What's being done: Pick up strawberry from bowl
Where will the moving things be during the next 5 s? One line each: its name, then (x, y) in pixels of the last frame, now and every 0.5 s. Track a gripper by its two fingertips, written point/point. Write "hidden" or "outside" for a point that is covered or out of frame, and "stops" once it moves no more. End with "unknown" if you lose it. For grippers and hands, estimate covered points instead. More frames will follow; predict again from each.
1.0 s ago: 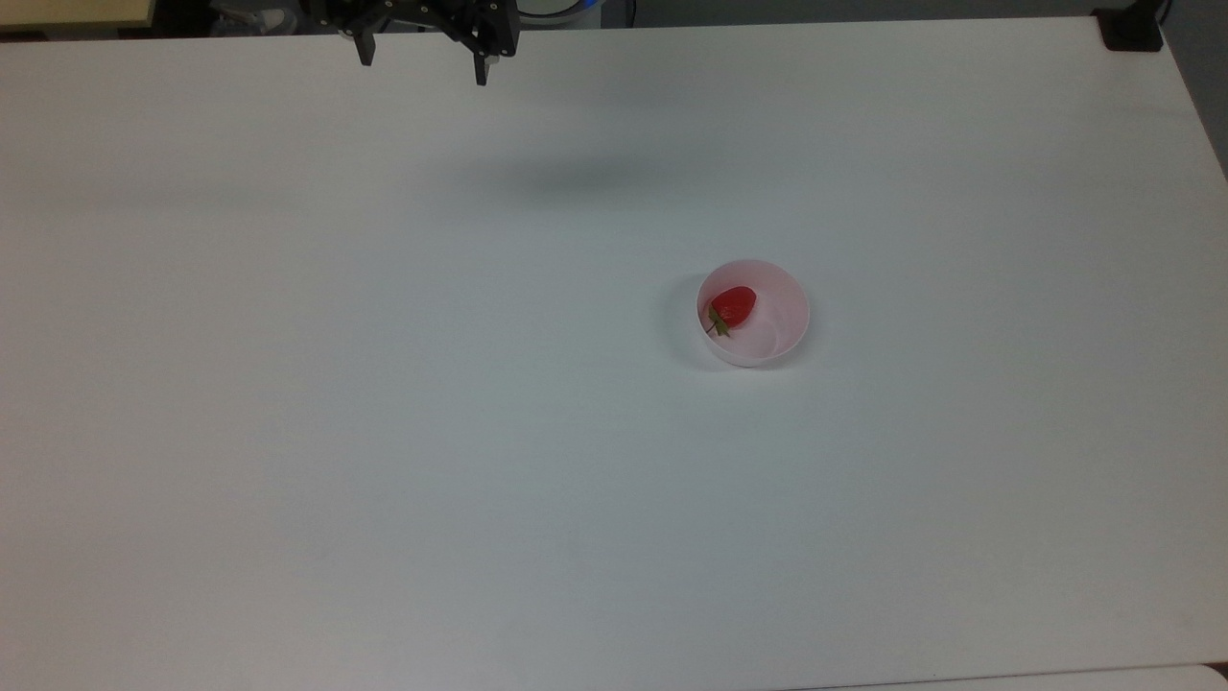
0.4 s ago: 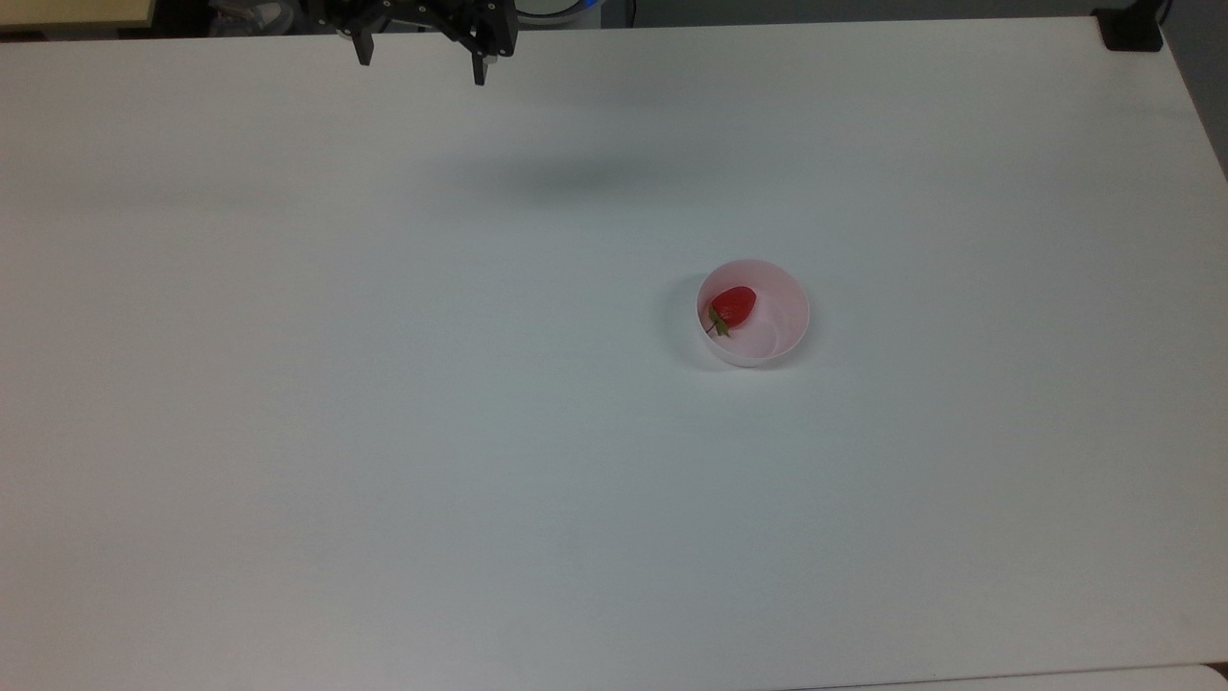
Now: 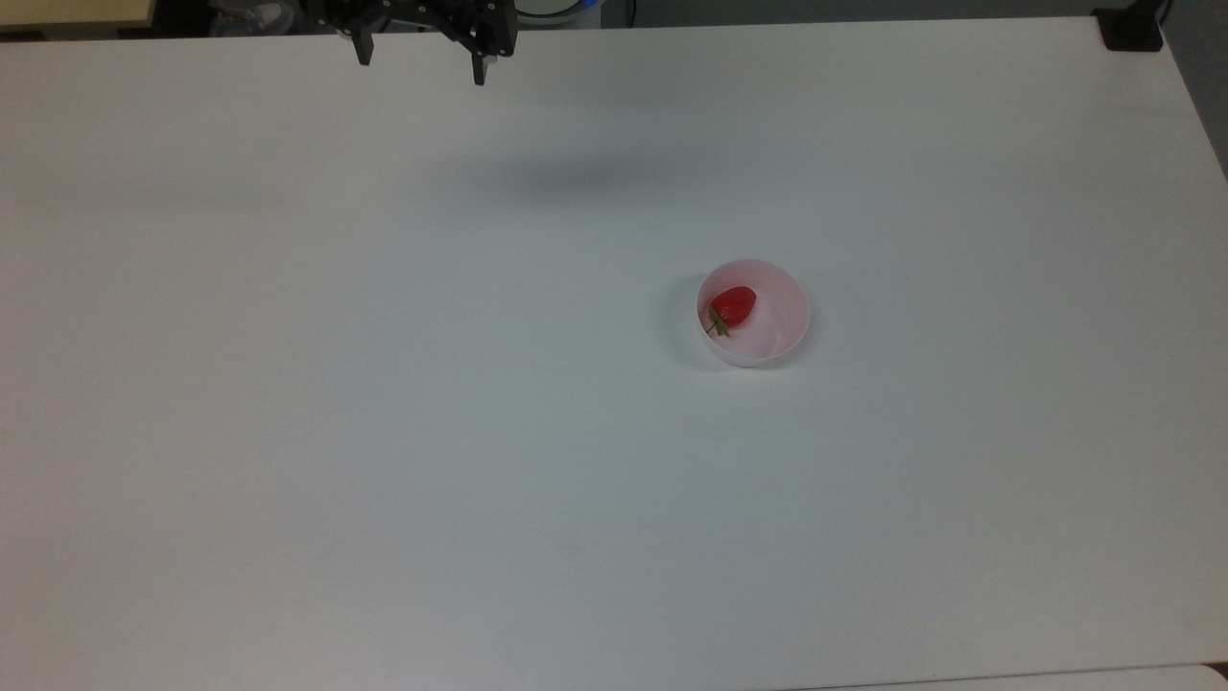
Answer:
red strawberry: (729, 309) (729, 309) (729, 309) (729, 309) (729, 309) (729, 309) (729, 309) (732, 309) (746, 309) stops
gripper: (374, 60)/(477, 78) (374, 60)/(477, 78) (388, 73)/(490, 90) (509, 147)/(608, 151) (650, 229)/(737, 242) (717, 293)/(783, 311) (714, 307)/(773, 325) (712, 311)/(766, 329) (723, 309)/(774, 327) (734, 314)/(770, 327) (734, 308)/(771, 322)

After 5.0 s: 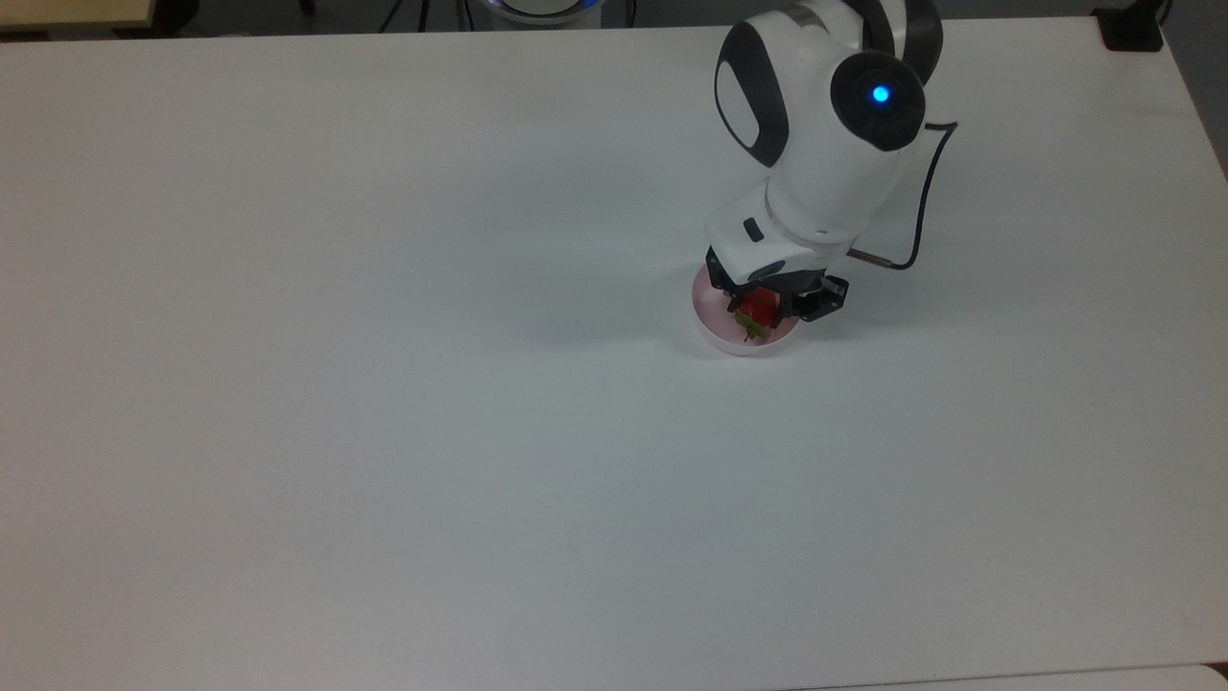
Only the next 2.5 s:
red strawberry: (758, 311) (688, 298) (566, 338) (506, 357) stops
gripper: (734, 310)/(771, 323) (664, 295)/(704, 303) (515, 342)/(555, 348) (481, 362)/(521, 368) (430, 308)/(520, 324) (442, 158)/(543, 174)

